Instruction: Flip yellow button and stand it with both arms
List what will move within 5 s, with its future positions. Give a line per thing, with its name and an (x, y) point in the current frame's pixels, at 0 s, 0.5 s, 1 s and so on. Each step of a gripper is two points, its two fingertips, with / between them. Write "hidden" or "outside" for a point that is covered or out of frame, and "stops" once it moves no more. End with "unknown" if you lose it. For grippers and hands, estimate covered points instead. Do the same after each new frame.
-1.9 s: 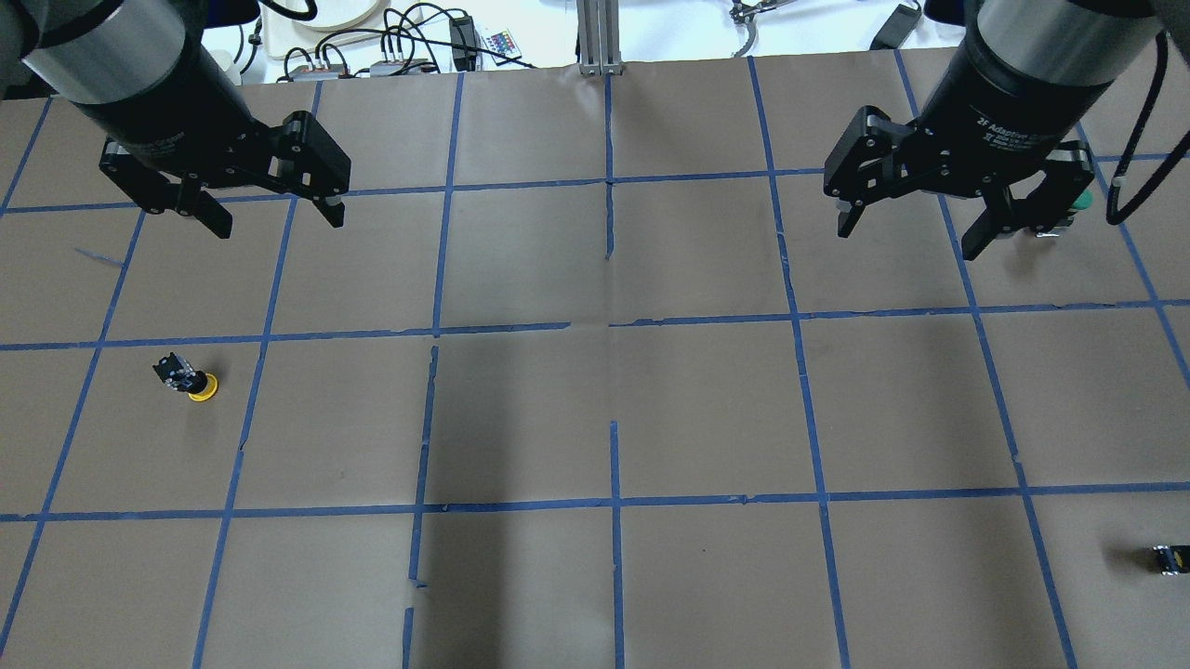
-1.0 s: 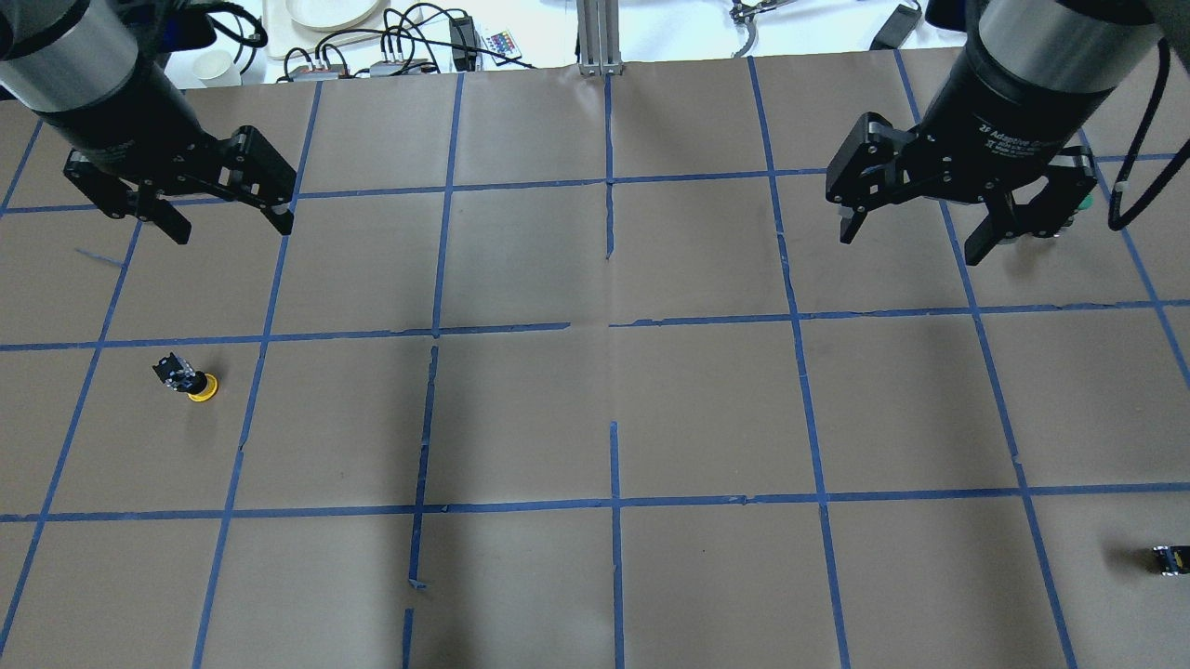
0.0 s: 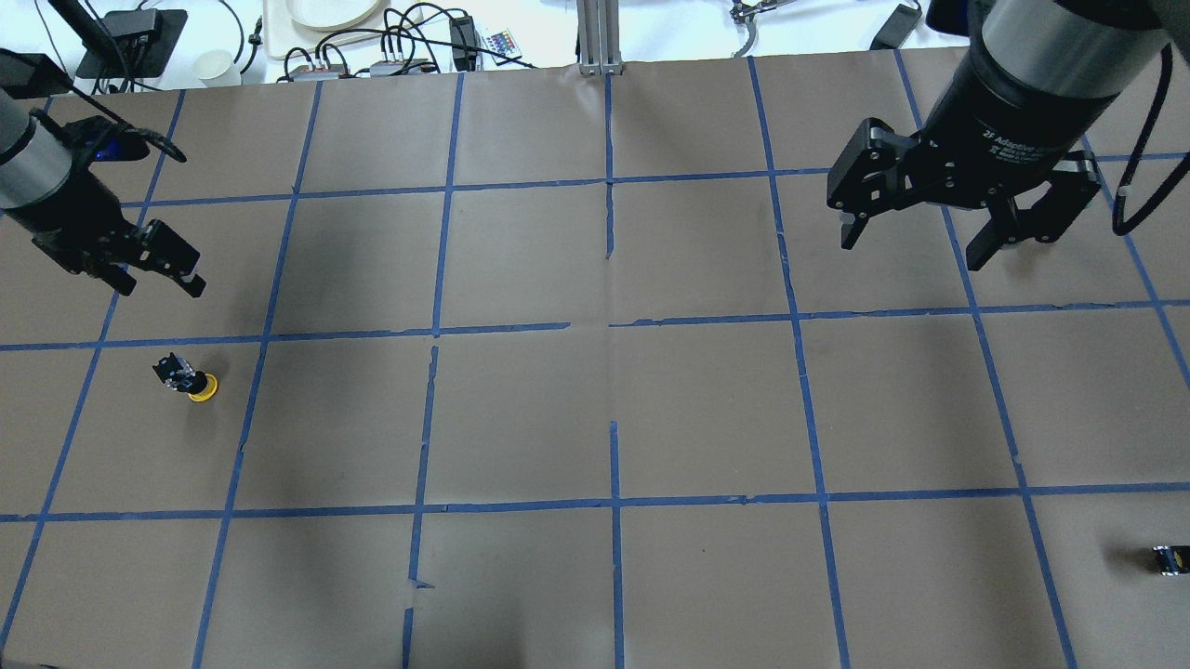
yellow push button: (186, 379) (186, 379) (186, 379) (186, 379) (186, 379) (186, 379) (186, 379) (205, 377) (279, 365) (413, 318) (542, 235)
robot's left gripper: (135, 288)/(200, 288) (151, 329)/(201, 355) (168, 350)/(199, 391) (158, 355)/(184, 398) (155, 346)/(181, 389) (162, 351)/(184, 389) (169, 361)/(181, 380) (168, 356)/(180, 375) (246, 354)/(259, 366) (379, 314)/(386, 315) (534, 238)/(535, 218)
robot's right gripper: (851, 241)/(966, 260) (875, 254)/(993, 270) (880, 254)/(999, 269) (877, 257)/(995, 272) (878, 257)/(997, 272) (875, 257)/(993, 272) (869, 254)/(986, 271) (869, 253)/(986, 271) (854, 254)/(968, 276) (819, 214)/(915, 278) (792, 183)/(856, 283)

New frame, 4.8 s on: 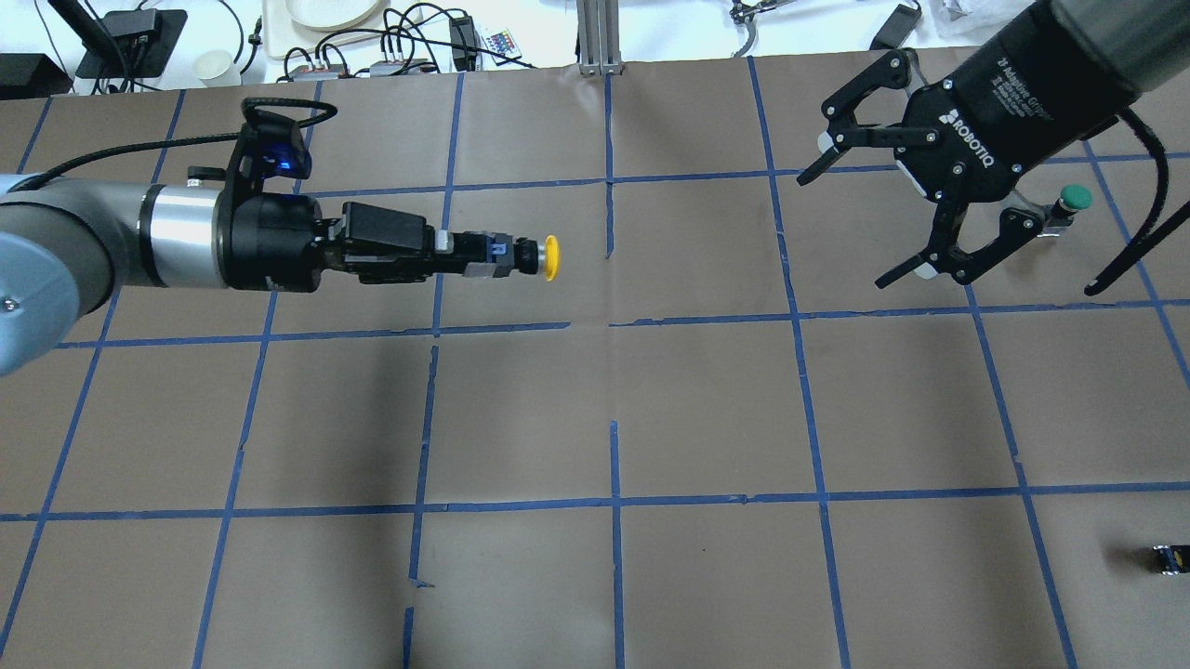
yellow push button: (509, 256) (612, 188) (634, 174) (643, 169) (649, 174) (654, 173) (654, 169) (654, 165) (654, 164) (654, 161) (654, 154)
robot's left gripper: (485, 259)/(489, 247) (590, 202)/(586, 170) (610, 190)/(605, 154) (613, 189)/(608, 153) (618, 192)/(613, 156) stops
robot's right gripper: (805, 188)/(877, 281) (755, 160)/(798, 269) (772, 112)/(795, 224) (749, 97)/(766, 210) (708, 117)/(729, 230) (694, 106)/(712, 219) (691, 124)/(707, 233) (689, 115)/(703, 225) (685, 111)/(697, 214) (673, 135)/(678, 184) (673, 120)/(676, 168)

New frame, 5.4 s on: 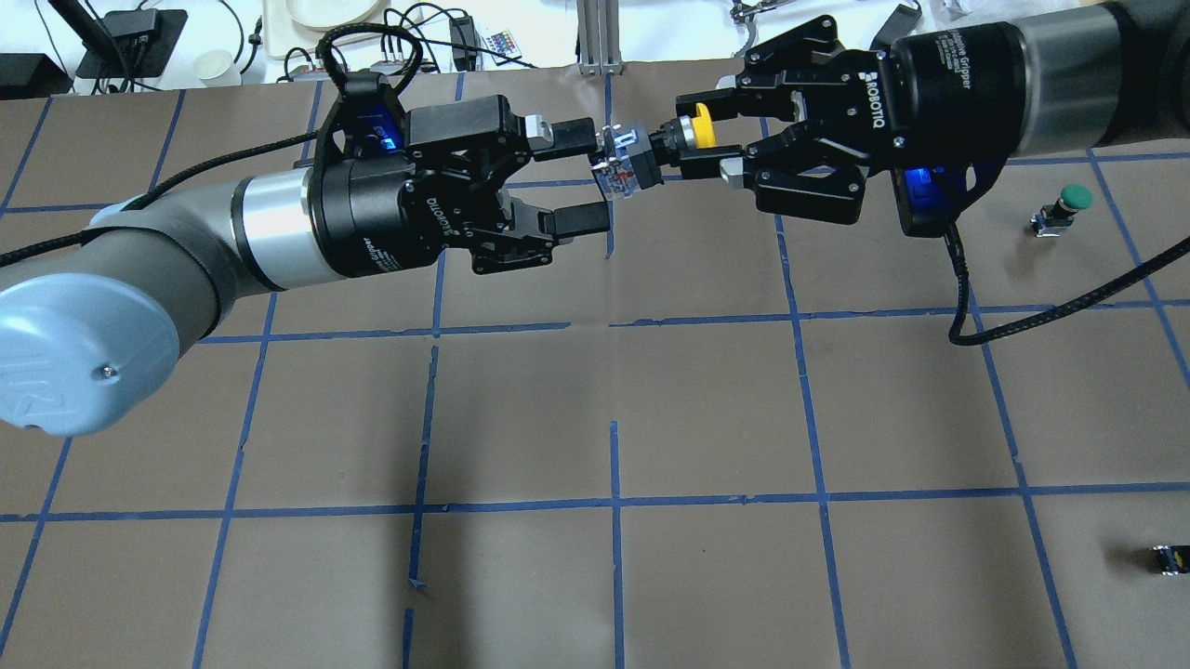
yellow push button: (653, 149) (676, 201) (770, 254) (877, 281) (984, 299) (1090, 318) (1111, 320) (1130, 322) (1126, 334) (1121, 345) (1117, 352)
robot's left gripper: (617, 204)/(606, 140) (608, 215)/(593, 128) (559, 271)/(574, 200) (423, 315)/(470, 275) (270, 266)/(353, 260) (274, 209)/(368, 224) (244, 203)/(336, 199) (218, 204)/(316, 197) (234, 191)/(334, 187) stops
robot's right gripper: (675, 117)/(677, 164) (692, 159)/(701, 208) (768, 214)/(791, 259) (932, 286)/(974, 309) (1047, 306)/(1088, 309) (1081, 312)/(1112, 301) (1124, 325)/(1143, 303) (1143, 331)/(1154, 307) (1150, 347)/(1154, 322) (1135, 358)/(1134, 332) (1133, 361)/(1130, 336)

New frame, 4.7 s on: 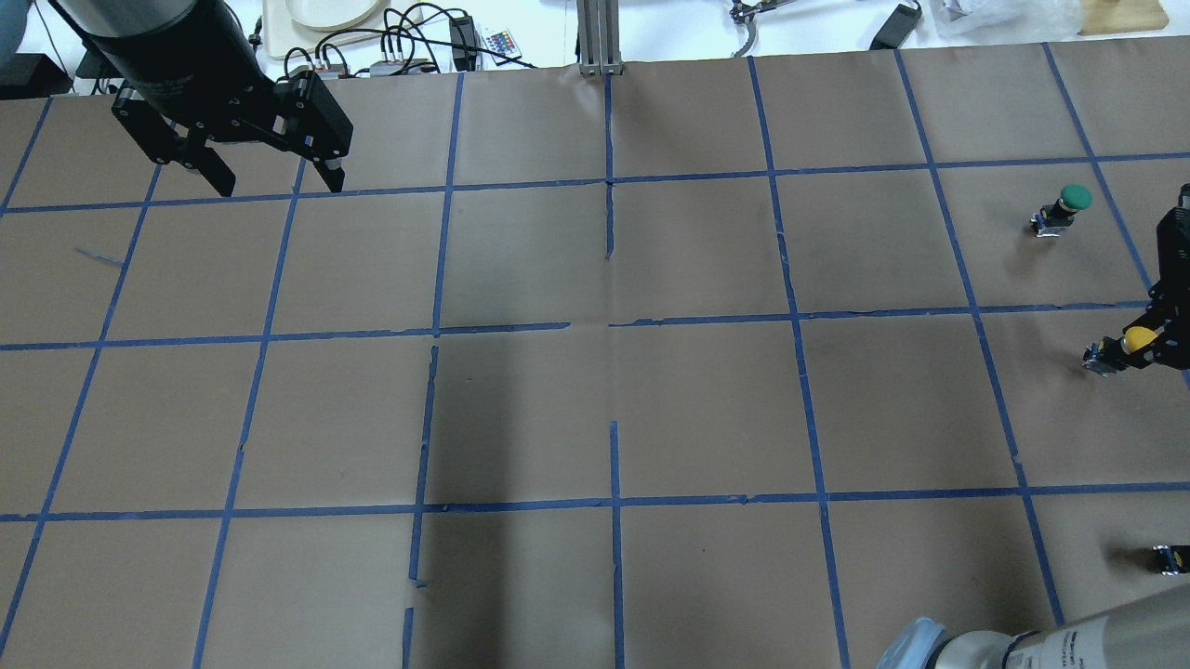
robot's right gripper: (1134, 360)/(1132, 334) (1130, 361)/(1127, 335) (1130, 365)/(1125, 330) (1149, 352)/(1147, 297) (1180, 305)/outside (1081, 260)/(1159, 241) (943, 259)/(1048, 274) (866, 304)/(980, 320) (846, 341)/(956, 360) (854, 278)/(963, 298) (853, 265)/(961, 283)

